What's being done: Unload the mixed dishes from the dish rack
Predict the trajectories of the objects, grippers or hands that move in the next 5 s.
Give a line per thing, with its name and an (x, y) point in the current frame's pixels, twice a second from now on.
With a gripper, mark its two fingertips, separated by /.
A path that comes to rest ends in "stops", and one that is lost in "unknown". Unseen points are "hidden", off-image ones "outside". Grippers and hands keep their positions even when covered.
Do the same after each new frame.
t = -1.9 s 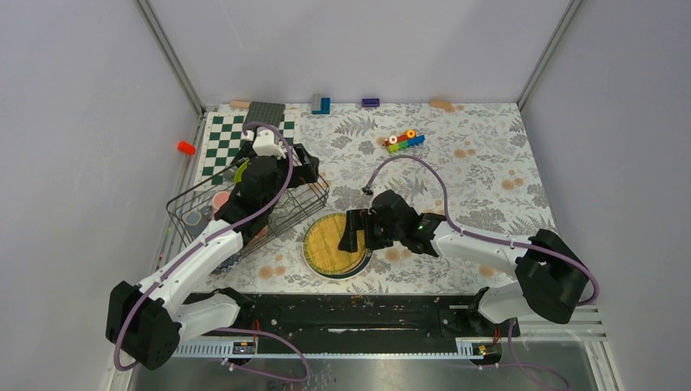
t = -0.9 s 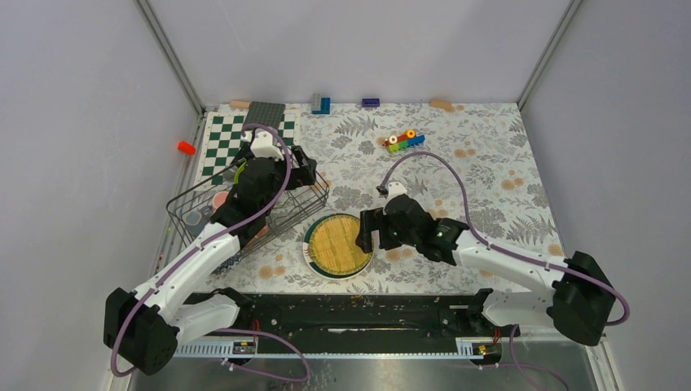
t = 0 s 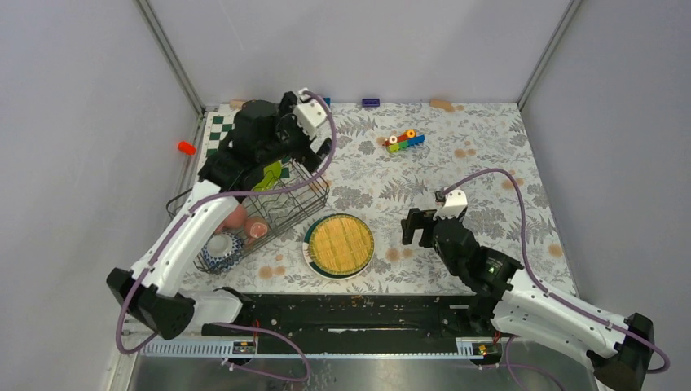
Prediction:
green plate: (258, 177) (258, 177) (258, 177) (258, 177) (258, 177) (263, 163) (270, 113) (295, 84) (359, 165) (374, 196) (372, 204)
robot's left gripper: (308, 119)/(332, 148) (252, 148)/(271, 175) (233, 155)/(247, 171) (245, 161)/(251, 168) (251, 164)/(252, 165) (253, 154)/(254, 155) (249, 111)/(250, 112) (273, 90)/(275, 90) (341, 170)/(342, 170) (354, 192)/(354, 193) (356, 201)/(356, 201)
robot's right gripper: (402, 220)/(434, 217) (404, 227)/(436, 220) (402, 226)/(433, 218) (402, 226)/(434, 217) (405, 225)/(437, 216) (409, 220)/(442, 213) (412, 222)/(444, 216) (410, 215)/(439, 212) (406, 216)/(432, 213) (387, 220)/(412, 214) (383, 211)/(393, 209)

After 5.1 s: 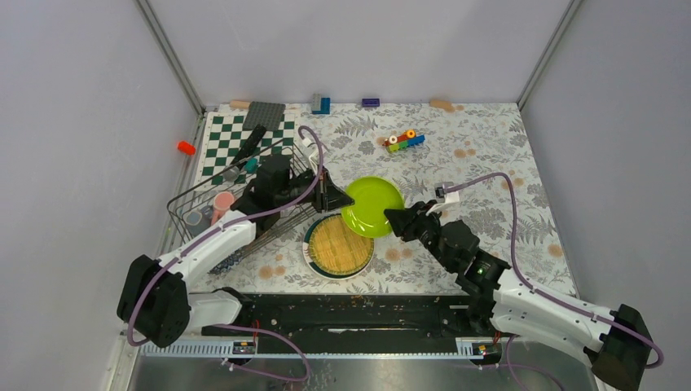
green plate: (371, 206) (364, 206) (356, 221) (330, 240) (331, 243) (340, 243) stops
robot's left gripper: (354, 200)/(355, 201) (335, 188)/(354, 200) (287, 182)/(317, 179) (262, 190)/(293, 180) (252, 193)/(283, 181) (236, 199)/(266, 181) (213, 209)/(237, 184) (207, 209)/(231, 186) (212, 208)/(240, 192) (219, 209)/(246, 194) (228, 210)/(252, 197)
robot's right gripper: (385, 210)/(390, 209) (381, 210)/(381, 210) (375, 223)/(375, 222) (340, 240)/(340, 240) (345, 241)/(346, 241) (345, 239)/(366, 241) (368, 206)/(396, 204) (383, 209)/(413, 206) (384, 207)/(415, 204) stops

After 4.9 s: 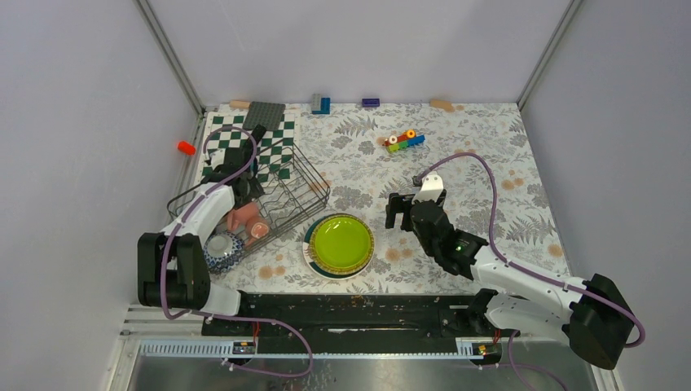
large plain pink mug: (241, 213) (241, 212) (237, 208) (239, 199) (270, 180) (306, 177) (314, 184) (313, 182) (325, 185) (341, 189) (380, 199)
robot's left gripper: (228, 210)/(252, 196) (228, 210)/(251, 197) (219, 211)/(242, 195) (215, 209)/(236, 190) (256, 178)/(271, 166) (303, 174)/(307, 170) (317, 179)/(313, 180) (318, 177)/(309, 177) (316, 178)/(315, 176) (290, 177)/(303, 170) (271, 185)/(294, 174)
robot's right gripper: (388, 205)/(419, 202) (388, 206)/(419, 202) (387, 206)/(419, 203) (384, 206)/(415, 203) (370, 213)/(396, 204) (341, 227)/(356, 208) (319, 209)/(325, 186) (318, 198)/(319, 191) (329, 201)/(330, 197) (351, 203)/(352, 199) (393, 206)/(397, 205)

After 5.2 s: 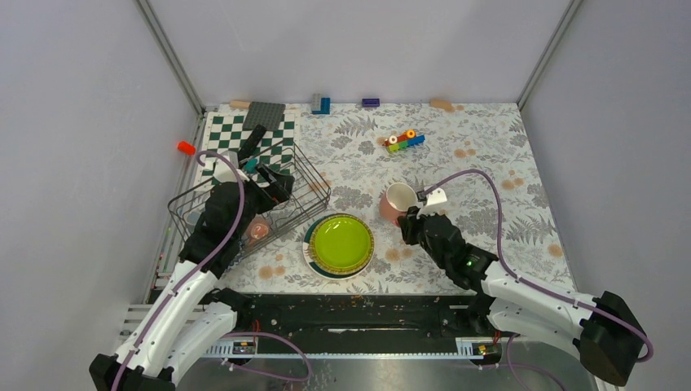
large plain pink mug: (398, 203) (407, 221) (402, 224) stops
small patterned pink mug: (257, 229) (257, 229) (257, 229) (257, 229) (257, 229) hidden hidden (257, 229) (257, 229) (243, 226) (232, 200)
robot's left gripper: (266, 188)/(291, 177) (257, 191)/(283, 178) (255, 191)/(283, 178) (253, 193)/(281, 180) (247, 209)/(276, 192) (239, 240)/(269, 223) (239, 233)/(268, 225) (245, 236)/(268, 230) (248, 237)/(268, 232) (235, 232)/(256, 226) (223, 219)/(243, 207)
robot's right gripper: (399, 217)/(404, 216) (408, 234)/(413, 234) (403, 239)/(409, 237) (391, 234)/(419, 228) (416, 204)/(445, 206) (418, 201)/(449, 204) stops

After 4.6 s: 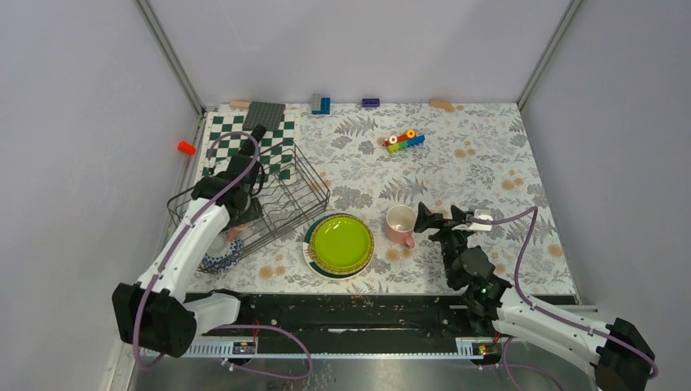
small patterned pink mug: (238, 225) (230, 190) (286, 179) (343, 169) (359, 177) (360, 182) (363, 182) (370, 182) (389, 187) (431, 204) (442, 215)
robot's left gripper: (229, 226)/(249, 219) (225, 210)/(241, 197) (295, 165)/(304, 157) (352, 166)/(350, 167) (358, 180)/(351, 185) (360, 184)/(352, 189) (361, 187)/(353, 190) (365, 184)/(355, 188) (364, 166)/(368, 167) (307, 164)/(330, 160) (291, 170)/(318, 164)
robot's right gripper: (421, 202)/(451, 205) (420, 202)/(450, 204) (404, 210)/(431, 204) (364, 236)/(382, 214) (361, 220)/(374, 197) (362, 210)/(367, 190) (362, 199)/(362, 194) (365, 201)/(366, 198) (394, 194)/(395, 192) (434, 210)/(438, 211) (437, 231)/(441, 232)

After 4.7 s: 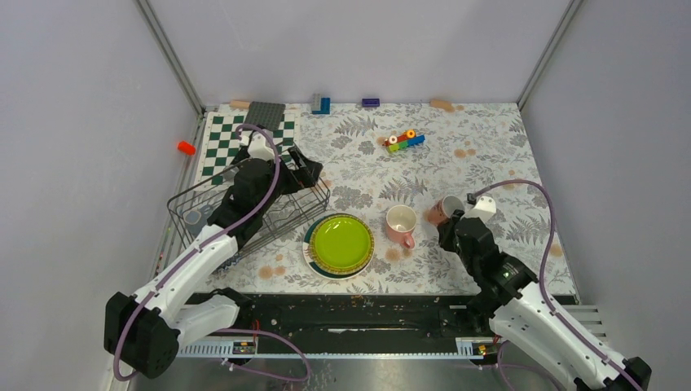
small patterned pink mug: (446, 212) (439, 218) (432, 224) (428, 228) stops
robot's left gripper: (294, 171)/(320, 164) (290, 172)/(318, 165) (288, 174)/(316, 167) (286, 174)/(314, 167) (283, 173)/(311, 165) (277, 178)/(306, 169) (258, 190)/(288, 177) (222, 209)/(248, 186) (189, 231)/(208, 201) (188, 230)/(205, 202) (185, 237)/(199, 207)
robot's right gripper: (440, 226)/(444, 226) (434, 236)/(437, 236) (427, 241)/(430, 241) (420, 241)/(431, 240) (418, 240)/(443, 240) (426, 233)/(457, 236) (435, 207)/(466, 213) (419, 187)/(452, 192) (415, 188)/(447, 192) (411, 191)/(443, 193) (408, 193)/(440, 194)

